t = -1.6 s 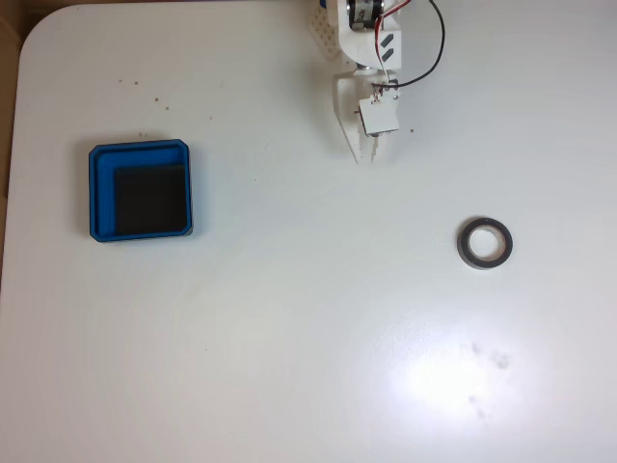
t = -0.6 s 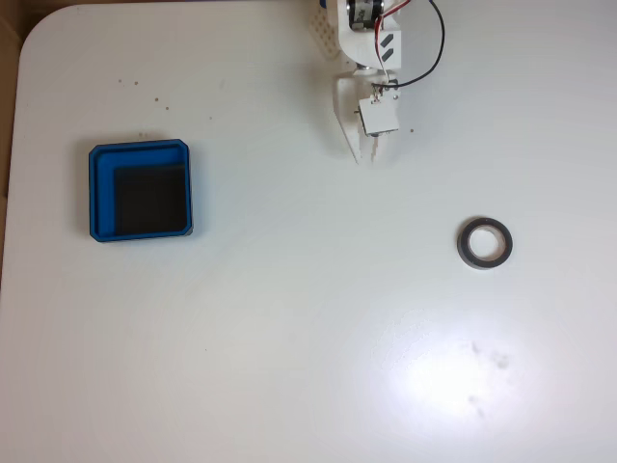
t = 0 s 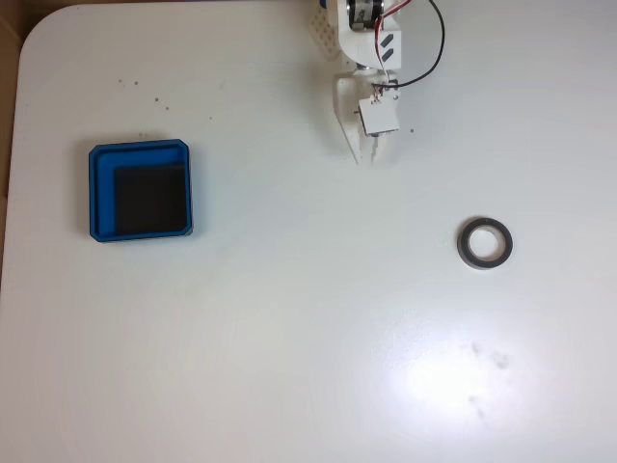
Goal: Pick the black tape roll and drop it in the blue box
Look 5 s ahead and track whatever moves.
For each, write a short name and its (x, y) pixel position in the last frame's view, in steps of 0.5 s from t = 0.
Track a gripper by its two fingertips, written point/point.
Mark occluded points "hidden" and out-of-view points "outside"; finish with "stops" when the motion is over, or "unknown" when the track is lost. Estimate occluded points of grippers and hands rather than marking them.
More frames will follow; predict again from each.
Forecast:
white gripper: (359, 162)/(373, 161) (363, 162)/(378, 160) (383, 158)/(397, 155) (415, 149)/(430, 143) (426, 146)/(441, 138) (429, 147)/(444, 140) (438, 151)/(453, 145) (446, 156)/(461, 150) (469, 182)/(485, 175) (492, 217)/(507, 208) (502, 229)/(518, 220)

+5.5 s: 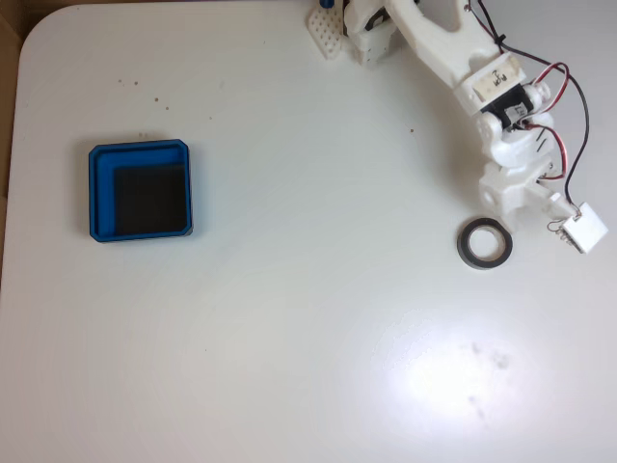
black tape roll: (485, 243) (485, 243) (485, 243) (485, 243) (485, 243) (485, 243) (485, 243) (478, 245) (469, 248) (472, 248) (442, 236)
white gripper: (510, 229)/(526, 220) (505, 238)/(522, 227) (487, 241)/(507, 229) (483, 241)/(504, 230) (480, 240)/(501, 229) (480, 240)/(501, 229) (480, 240)/(501, 229) (480, 241)/(497, 231) (480, 241)/(491, 233) (483, 241)/(494, 233) (454, 229)/(465, 222)

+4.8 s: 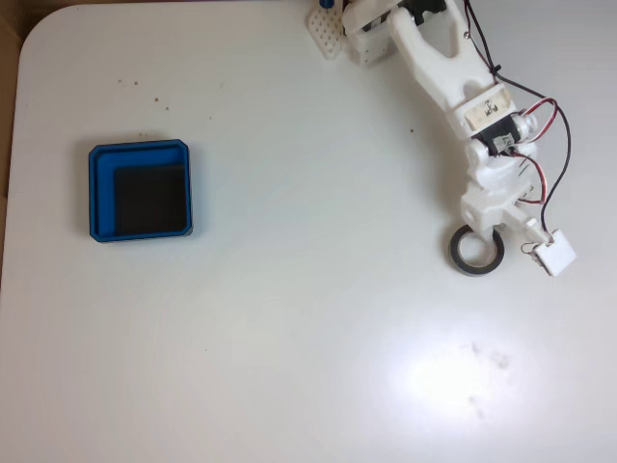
black tape roll: (476, 249) (389, 217) (302, 188) (213, 164) (150, 165) (129, 180) (123, 184) (123, 182) (135, 187) (144, 187) (144, 187)
white gripper: (488, 241)/(498, 233) (403, 210)/(416, 206) (316, 184)/(330, 185) (225, 166)/(237, 173) (159, 171)/(171, 182) (137, 186)/(149, 196) (131, 191)/(143, 201) stops

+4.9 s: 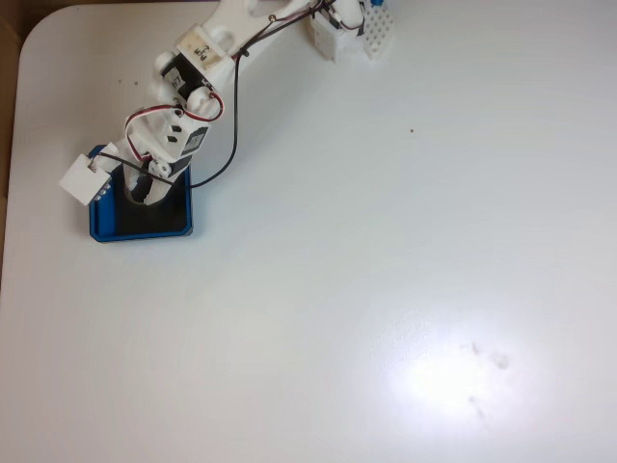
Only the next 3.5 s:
white gripper: (130, 189)/(147, 204) (126, 181)/(142, 195) (146, 163)/(161, 175) (181, 136)/(197, 148) (219, 122)/(235, 132) (254, 132)/(271, 141) (293, 151)/(310, 157) (328, 163)/(345, 165)

